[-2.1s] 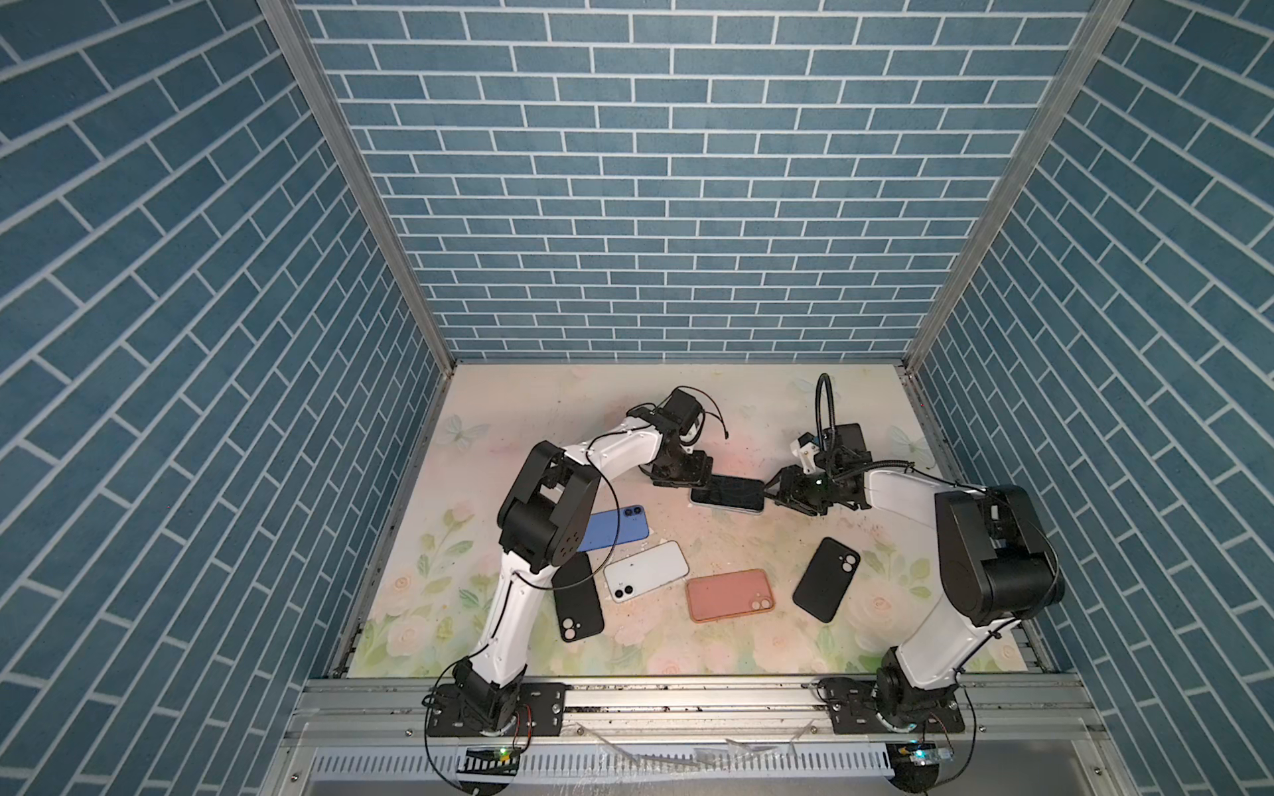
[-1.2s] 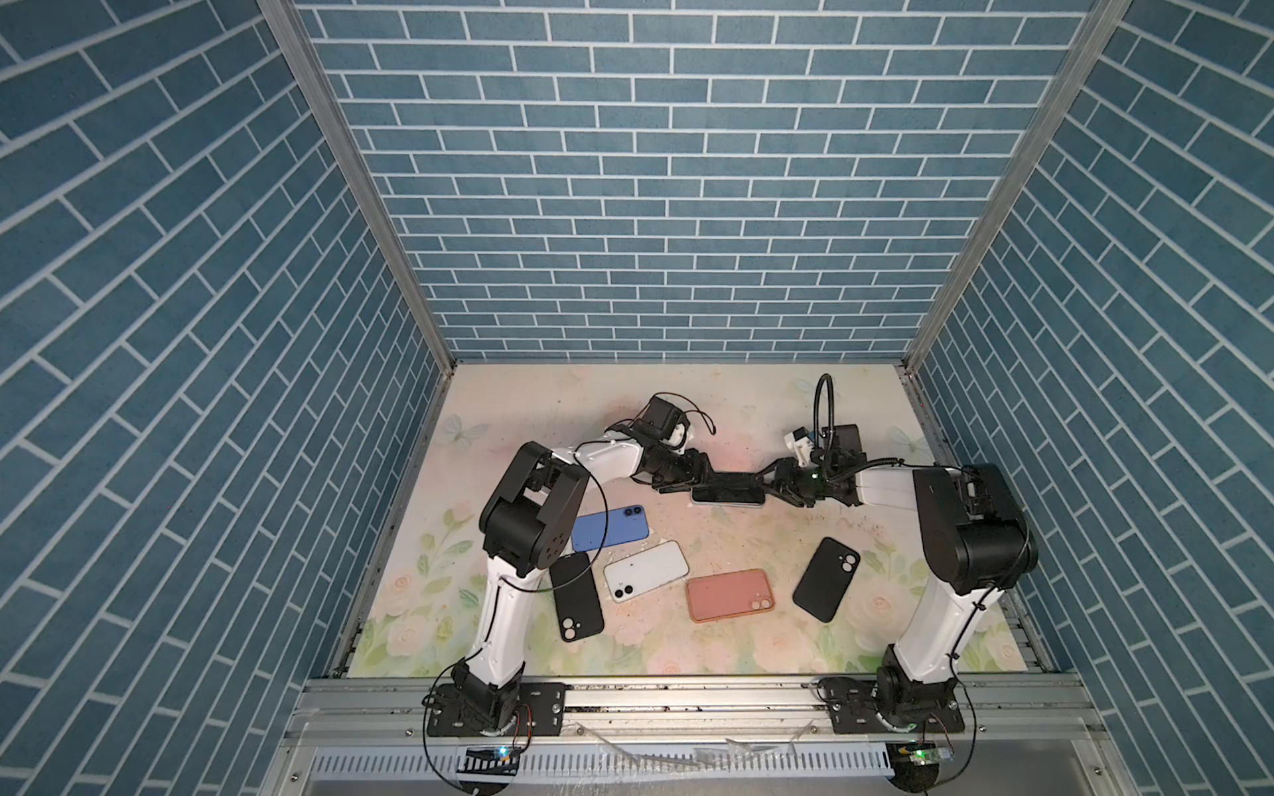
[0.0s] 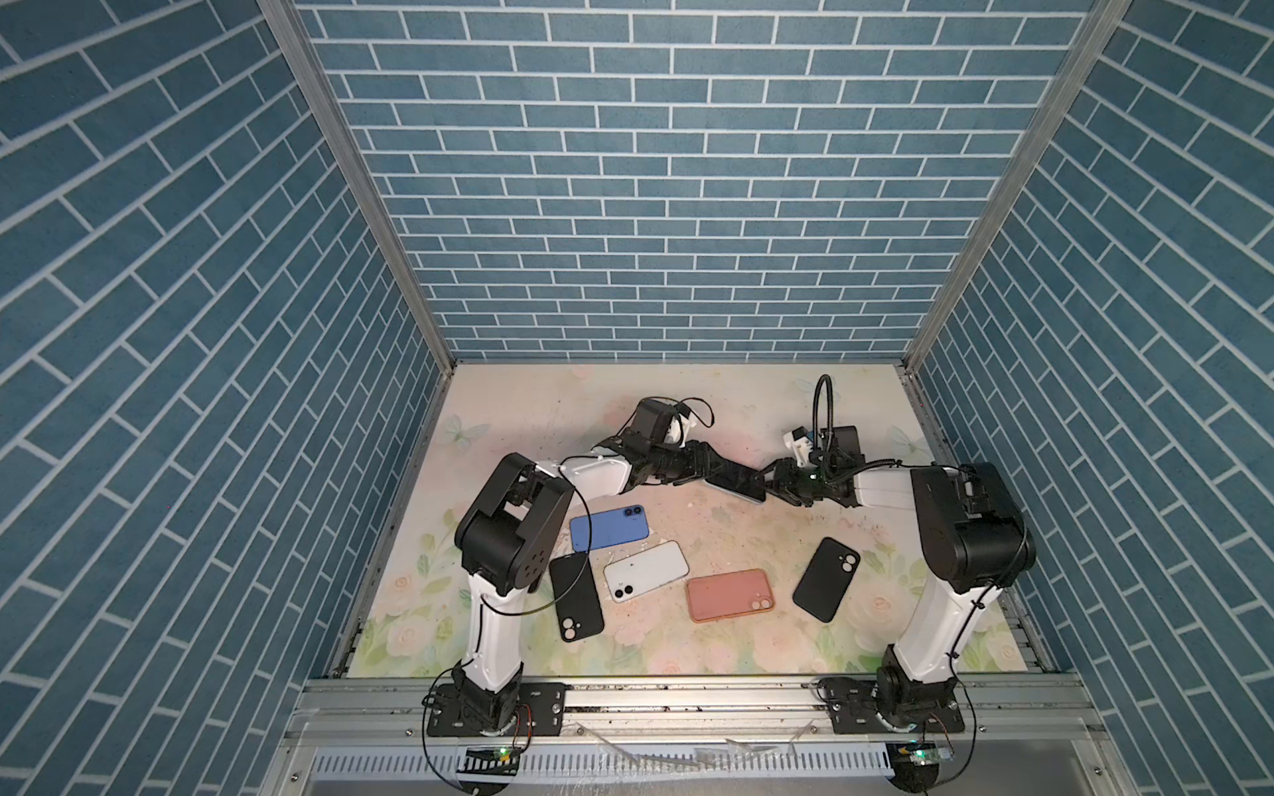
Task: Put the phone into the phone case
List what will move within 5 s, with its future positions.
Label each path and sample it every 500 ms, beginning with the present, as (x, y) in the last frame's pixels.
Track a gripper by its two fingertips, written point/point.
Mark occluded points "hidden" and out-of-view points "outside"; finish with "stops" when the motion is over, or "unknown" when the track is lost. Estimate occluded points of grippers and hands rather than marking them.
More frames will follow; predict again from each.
black phone: (733, 478) (733, 478) (733, 475) (734, 474) (720, 464) (743, 430) (752, 420) (754, 416) stops
robot's left gripper: (708, 470)/(727, 465) (711, 476)/(725, 472) (717, 473)/(724, 471) (721, 469)/(724, 468) (711, 460)/(714, 459) (726, 424)/(728, 423) (735, 412)/(736, 411) (736, 411)/(738, 410) (735, 412)/(737, 411) (738, 409)/(739, 408) (740, 403)/(741, 401)
robot's right gripper: (750, 480)/(761, 488) (750, 481)/(761, 488) (750, 481)/(760, 488) (750, 480)/(762, 489) (779, 455)/(792, 465) (799, 425)/(806, 433) (797, 410)/(797, 416) (784, 407)/(782, 410) (784, 403)/(783, 404) (783, 403)/(782, 407) (779, 413)/(777, 416)

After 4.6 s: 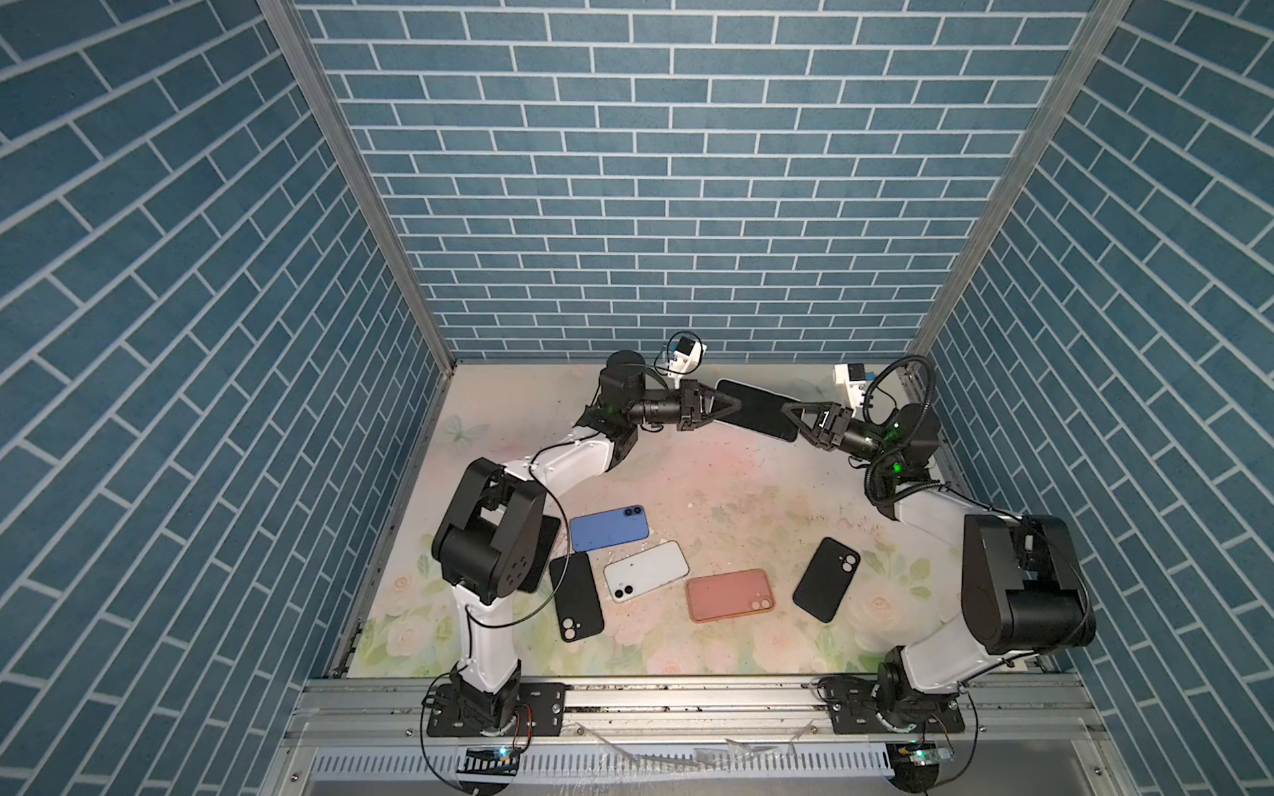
black phone: (757, 410) (758, 407) (758, 407) (754, 408) (753, 402) (748, 396) (732, 399) (728, 401) (727, 410) (717, 468) (714, 491)
robot's left gripper: (739, 404)/(740, 403) (739, 402)/(740, 401) (739, 402)/(741, 401) (735, 403)/(736, 402) (713, 401)/(726, 394) (709, 419)/(722, 406) (719, 417)/(730, 403) (730, 396)/(732, 393) (726, 412)/(728, 410) (714, 469)/(718, 469) (715, 492)/(719, 491)
robot's right gripper: (782, 407)/(781, 411) (779, 413)/(778, 414) (778, 414)/(777, 418) (777, 410)/(777, 412) (778, 399)/(778, 401) (769, 405)/(769, 407) (753, 404)/(753, 406) (747, 403)/(747, 405) (774, 413)/(775, 422) (801, 439)/(812, 446) (798, 450)/(809, 458)

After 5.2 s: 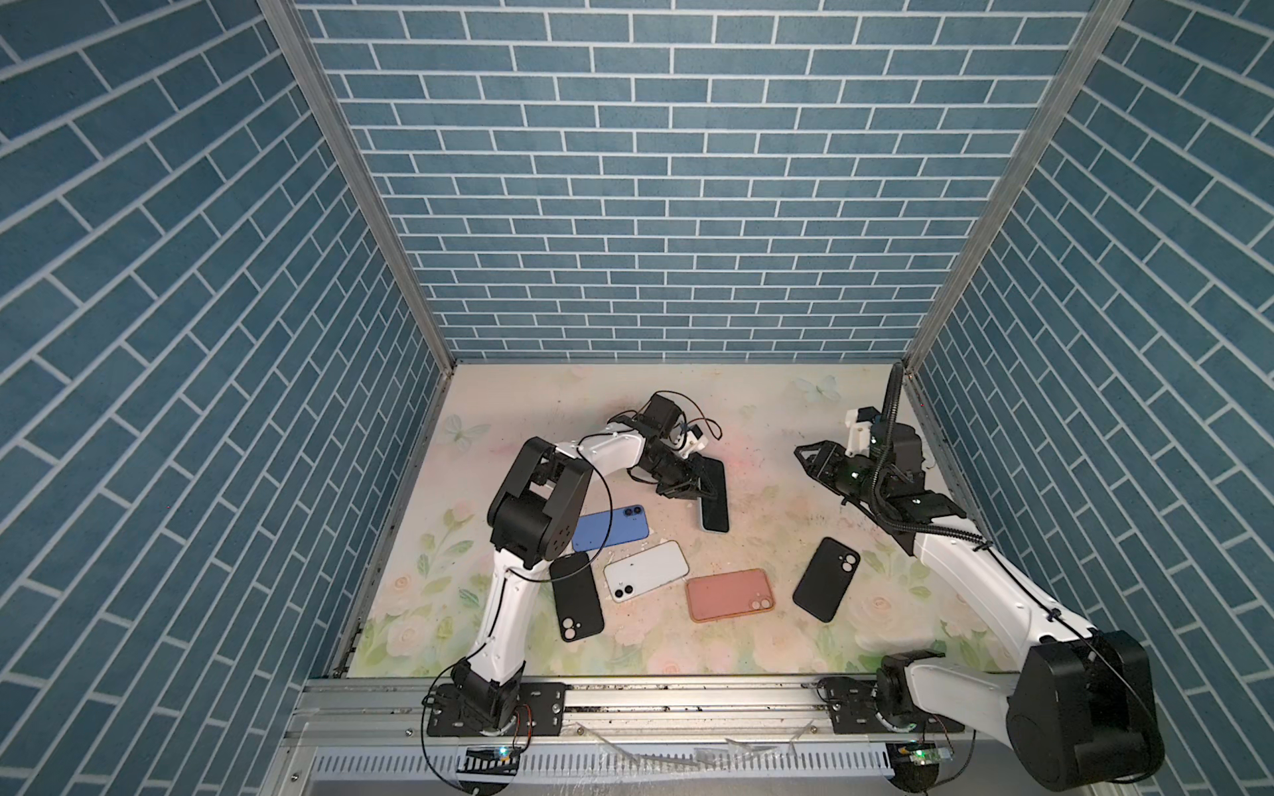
white phone with black screen: (647, 571) (647, 571) (647, 571) (647, 571) (647, 571) (648, 570) (649, 567) (651, 565) (651, 552) (651, 551) (691, 509)
robot's left gripper: (711, 496)/(716, 495) (699, 491)/(711, 487) (669, 479)/(699, 474) (611, 496)/(658, 493) (597, 582)/(641, 564) (605, 585)/(645, 562) (611, 581)/(650, 557) (614, 579)/(652, 552) (622, 570)/(659, 548) (622, 570)/(659, 548) (626, 508)/(662, 487)
robot's right gripper: (798, 450)/(809, 458) (796, 451)/(808, 459) (795, 454)/(806, 461) (734, 479)/(748, 482) (688, 541)/(707, 540) (673, 561)/(692, 560) (669, 561)/(688, 561) (671, 558)/(688, 560) (662, 543)/(672, 543) (672, 546)/(674, 546) (707, 514)/(710, 513)

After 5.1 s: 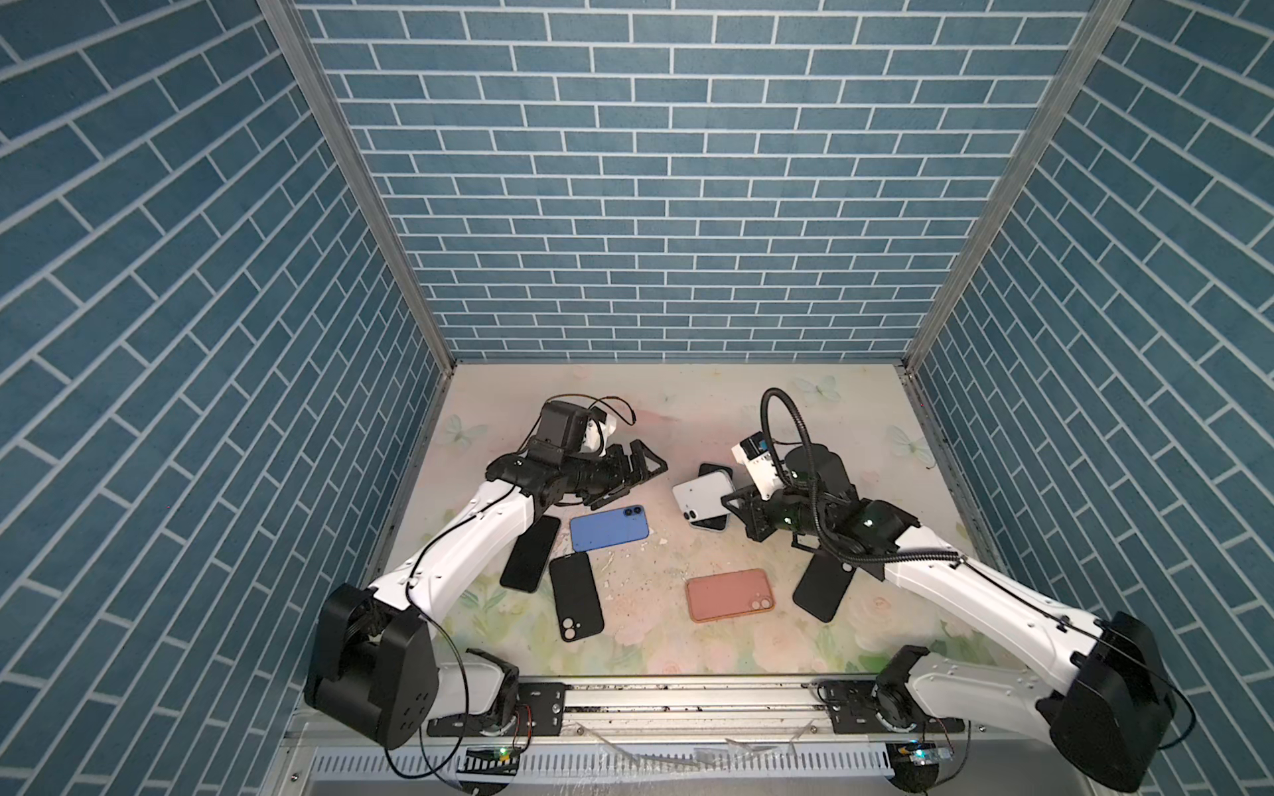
white phone with black screen: (705, 496) (727, 480) (721, 480) (719, 471) (721, 470) (703, 426) (703, 378) (709, 376) (710, 372) (720, 372) (731, 368)
robot's left gripper: (630, 487)/(665, 466) (666, 479)/(690, 448) (703, 475)/(717, 448) (717, 468)/(721, 460) (715, 467)/(717, 463) (699, 428)/(701, 425) (700, 380)/(702, 378) (707, 378)/(708, 375) (706, 373)/(706, 371) (720, 376)/(720, 374) (724, 371)/(725, 369)
robot's right gripper: (724, 500)/(727, 498) (747, 495)/(749, 491) (733, 489)/(735, 486) (733, 487)/(735, 483) (732, 503)/(737, 490) (753, 494)/(783, 472) (762, 425)/(766, 438) (750, 382)/(742, 394) (751, 392)/(744, 403) (747, 386)/(741, 396) (743, 385)/(742, 386)

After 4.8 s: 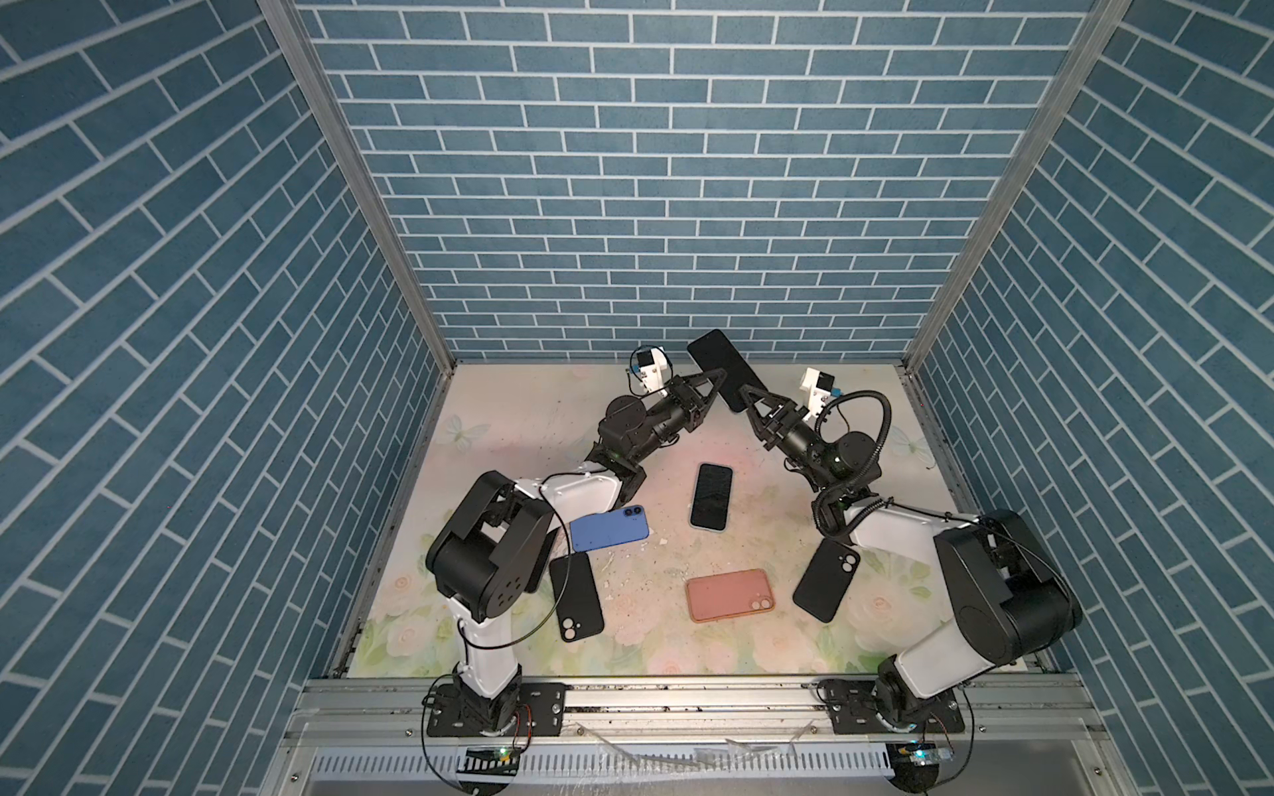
white phone with black screen: (727, 370) (742, 366) (831, 388) (914, 466) (947, 508) (953, 516) (952, 517) (948, 515) (924, 502) (913, 490) (901, 480)
black phone case: (826, 577) (826, 577) (826, 577) (826, 577) (826, 577) (829, 578) (836, 580) (842, 568) (831, 534) (800, 535) (760, 533)
robot's left gripper: (724, 374)/(724, 371) (725, 378)/(729, 367) (715, 394)/(737, 391) (813, 486)/(834, 521) (833, 521)/(854, 565) (836, 528)/(854, 566) (836, 536)/(843, 548) (829, 532)/(830, 533) (785, 509)/(786, 510) (752, 524)/(753, 524) (714, 523)/(715, 524)
robot's right gripper: (743, 386)/(741, 389) (758, 380)/(757, 381) (841, 394)/(841, 395) (920, 483)/(923, 486) (951, 520)/(954, 523) (953, 527)/(956, 530) (953, 527)/(956, 530) (951, 525)/(954, 528) (922, 511)/(925, 514) (911, 500)/(914, 502) (909, 493)/(912, 496)

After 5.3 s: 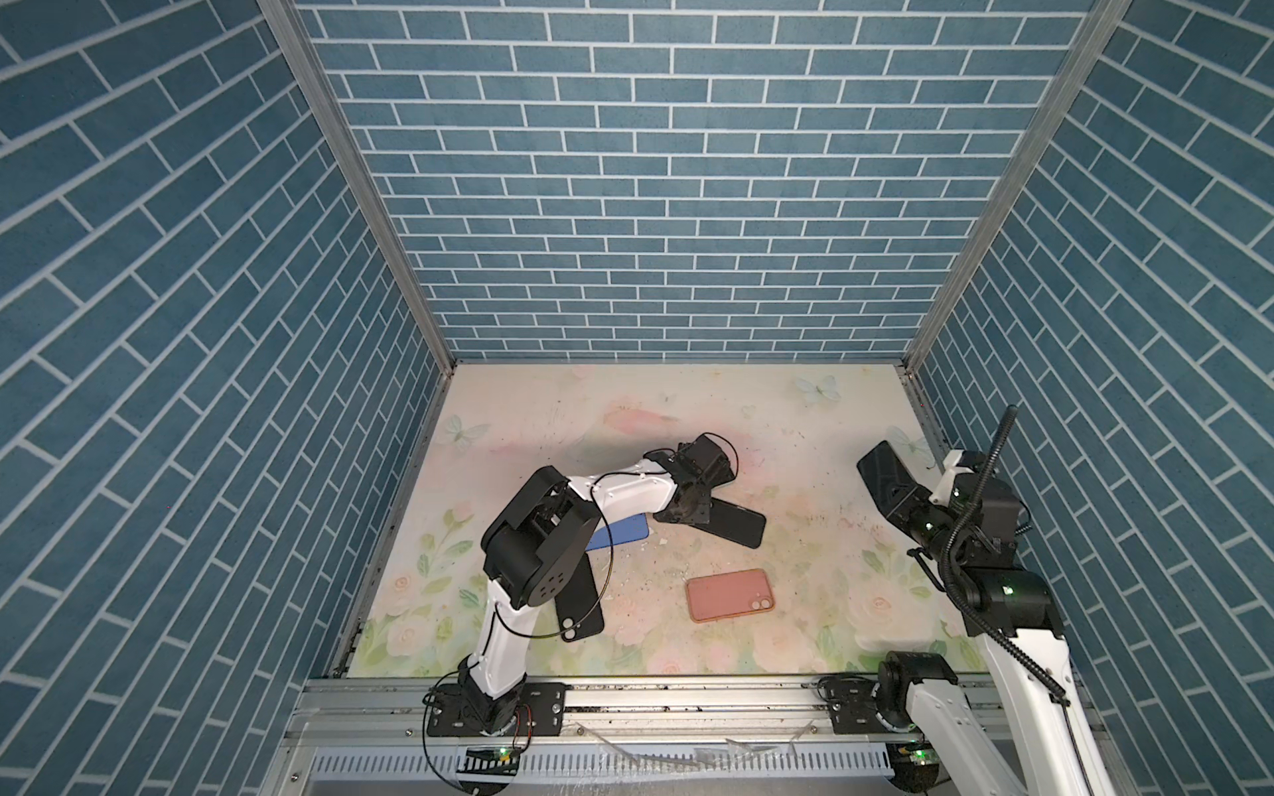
white phone with black screen: (888, 478) (816, 472) (802, 488) (784, 505) (756, 511) (737, 516) (732, 521) stops
robot's left gripper: (686, 513)/(687, 513) (681, 523)/(682, 523) (688, 536)/(693, 536) (659, 496)/(704, 489) (659, 504)/(697, 494) (671, 514)/(706, 501) (681, 527)/(715, 514) (685, 524)/(719, 510) stops
robot's right gripper: (890, 487)/(893, 489) (832, 481)/(834, 483) (819, 497)/(821, 499) (810, 501)/(812, 503) (769, 519)/(771, 520) (753, 514)/(755, 515) (748, 519)/(750, 520) (745, 522)/(747, 523) (748, 527)/(756, 532) (755, 527)/(769, 533) (765, 526)/(776, 530)

